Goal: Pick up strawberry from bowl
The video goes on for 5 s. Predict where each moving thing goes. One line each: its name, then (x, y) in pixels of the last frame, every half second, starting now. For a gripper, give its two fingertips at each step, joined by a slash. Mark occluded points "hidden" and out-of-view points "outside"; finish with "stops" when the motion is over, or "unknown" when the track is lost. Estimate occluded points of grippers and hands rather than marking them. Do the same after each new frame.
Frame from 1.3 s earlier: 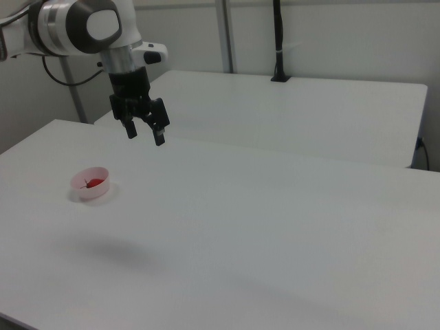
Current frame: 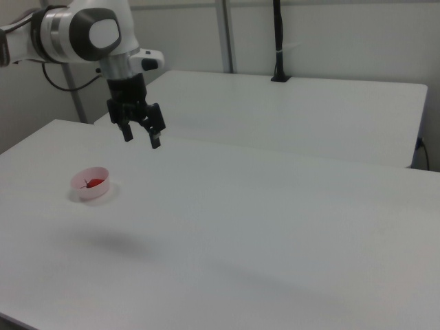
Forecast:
red strawberry: (94, 184) (94, 184) (94, 184) (94, 184) (94, 184) (95, 184) (97, 181) (108, 179) (134, 180) (161, 181) (180, 199)
gripper: (158, 147)/(132, 141) (119, 155)/(100, 147) (95, 164)/(84, 152) (92, 182)/(84, 170) (93, 185)/(87, 172) (95, 192)/(89, 180) (95, 191)/(91, 184) (95, 178)/(91, 171) (95, 173)/(88, 170) (163, 186)/(152, 184) (193, 207)/(180, 206)

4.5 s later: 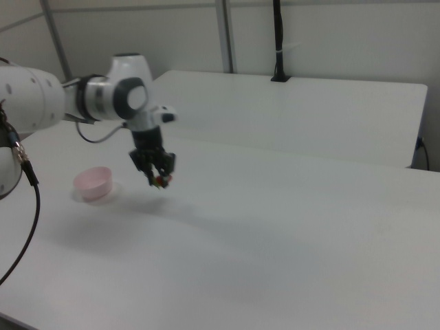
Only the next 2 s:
red strawberry: (162, 181) (181, 199) (193, 212) (197, 216) (197, 216)
gripper: (166, 187)/(154, 185) (193, 208)/(180, 206) (199, 200)/(176, 197) (194, 162)/(167, 158) (176, 142)/(152, 135)

